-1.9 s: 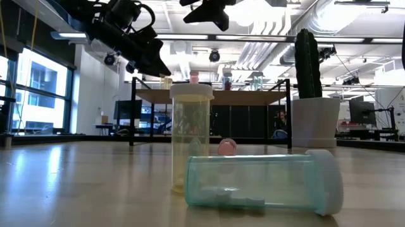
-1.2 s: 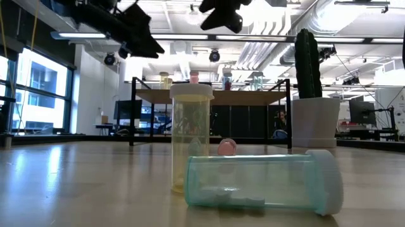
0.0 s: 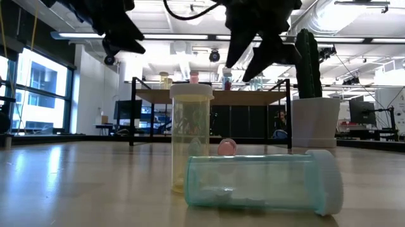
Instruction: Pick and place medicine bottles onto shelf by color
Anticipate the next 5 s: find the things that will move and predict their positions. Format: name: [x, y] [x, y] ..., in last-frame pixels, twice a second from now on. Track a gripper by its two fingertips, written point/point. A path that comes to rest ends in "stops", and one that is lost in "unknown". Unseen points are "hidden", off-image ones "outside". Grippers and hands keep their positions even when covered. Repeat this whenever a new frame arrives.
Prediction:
pink medicine bottle: [227, 148] [227, 148] [227, 148] [230, 148] [234, 148] [219, 126] [185, 69] [170, 43] [166, 37] stops
robot's left gripper: [145, 52]/[144, 40] [142, 54]/[141, 44] [142, 55]/[142, 45] [142, 55]/[142, 45] [142, 55]/[142, 45] [138, 60]/[137, 50] [136, 54]/[131, 41] [152, 38]/[146, 24] [164, 39]/[159, 23] [165, 42]/[161, 26] [165, 39]/[162, 29]
robot's right gripper: [230, 69]/[245, 81] [218, 96]/[237, 108] [221, 134]/[243, 142] [224, 152]/[246, 158] [233, 156]/[248, 159] [222, 134]/[231, 137] [186, 78]/[191, 82] [171, 50]/[175, 55] [167, 43]/[171, 49] stops

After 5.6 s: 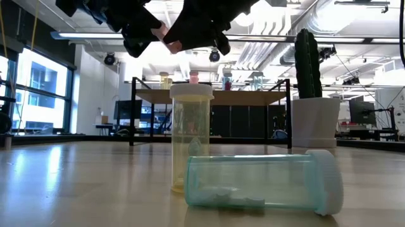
pink medicine bottle: [166, 38] [167, 40] [171, 20] [182, 33] [187, 52] [192, 70] [194, 69] [193, 78] stops
robot's left gripper: [165, 38]/[162, 29] [165, 41]/[163, 32] [168, 20]/[167, 13] [179, 30]/[180, 26] [188, 53]/[189, 50] [190, 66]/[191, 65] [191, 66]/[192, 64] [191, 73]/[192, 72] [191, 73]/[192, 71] [191, 73]/[193, 71] [193, 72]/[196, 70]
robot's right gripper: [167, 43]/[171, 49] [177, 28]/[186, 42] [203, 13]/[210, 26] [212, 20]/[218, 32] [226, 30]/[235, 37] [231, 33]/[240, 40] stops

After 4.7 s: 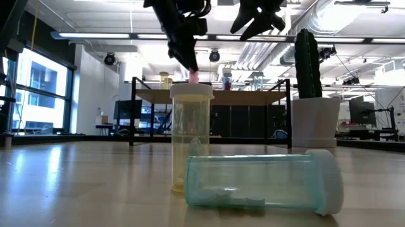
robot's left gripper: [193, 72]/[195, 70] [193, 72]/[195, 70] [194, 47]/[196, 44] [190, 20]/[190, 14] [178, 30]/[177, 21] [161, 46]/[157, 36] [154, 46]/[149, 36] [157, 42]/[153, 31] stops
robot's right gripper: [232, 34]/[240, 41] [232, 34]/[241, 41] [235, 37]/[243, 44] [242, 35]/[248, 44] [249, 36]/[251, 50] [259, 33]/[251, 53] [240, 81]/[223, 99] [223, 108]/[206, 121] [210, 116]/[195, 125] [195, 129]/[183, 136] [194, 134]/[183, 140]

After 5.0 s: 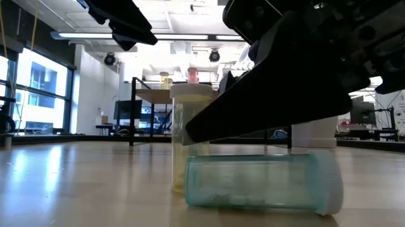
yellow medicine bottle: [191, 137] [188, 137] [154, 99] [140, 88] [126, 78] [113, 67] [111, 65] [111, 64] [110, 64] [109, 64] [118, 66]
robot's left gripper: [157, 43]/[152, 32] [154, 46]/[150, 36] [125, 43]/[116, 31] [113, 39]/[100, 29] [109, 46]/[97, 34] [115, 50]/[99, 33] [123, 63]/[110, 48] [121, 63]/[108, 46] [119, 59]/[112, 50] [119, 59]/[112, 50] [126, 63]/[121, 55]
robot's right gripper: [194, 134]/[183, 140] [190, 133]/[184, 137] [154, 92]/[155, 101] [105, 63]/[111, 75] [110, 65]/[116, 73] [110, 63]/[115, 71] [108, 59]/[113, 68] [108, 59]/[113, 68] [107, 58]/[113, 66] [107, 57]/[113, 67] [121, 42]/[129, 58]

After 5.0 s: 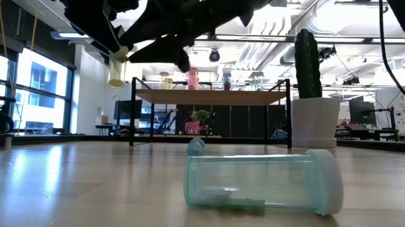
yellow medicine bottle: [118, 66] [146, 61] [156, 54] [162, 62] [162, 76] [161, 79] stops
robot's left gripper: [126, 63]/[121, 55] [148, 57]/[146, 52] [157, 48]/[158, 46] [160, 54]/[161, 53] [161, 73]/[163, 72] [160, 74]/[161, 73] [162, 74]/[164, 73] [162, 74]/[164, 72] [161, 72]/[164, 70] [157, 54]/[161, 49] [156, 38]/[161, 28]
robot's right gripper: [121, 42]/[129, 58] [162, 28]/[167, 41] [186, 18]/[191, 28] [189, 22]/[194, 31] [191, 24]/[195, 33] [191, 24]/[195, 33] [191, 24]/[195, 33] [191, 24]/[195, 33] [191, 24]/[195, 33] [191, 24]/[196, 34] [208, 1]/[213, 11]

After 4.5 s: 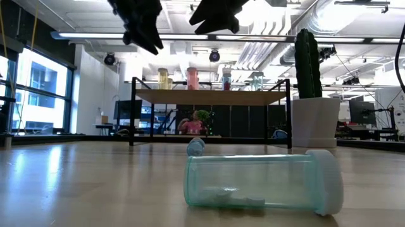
blue medicine bottle: [196, 147] [196, 147] [196, 147] [196, 147] [196, 147] [196, 147] [196, 147] [194, 148] [193, 148] [187, 146] [164, 108]
robot's left gripper: [157, 54]/[161, 49] [156, 38]/[161, 28] [162, 38]/[172, 27] [184, 29]/[195, 12] [195, 33]/[207, 21] [192, 69]/[208, 61] [189, 106]/[206, 103] [188, 136]/[206, 138] [180, 154]/[194, 160] [179, 153]/[183, 156] [154, 112]/[155, 115]
robot's right gripper: [191, 24]/[196, 34] [208, 1]/[213, 11] [224, 13]/[230, 22] [231, 27]/[237, 33] [237, 33]/[243, 39] [238, 34]/[244, 39] [240, 35]/[246, 41] [240, 35]/[246, 41] [244, 38]/[250, 43] stops

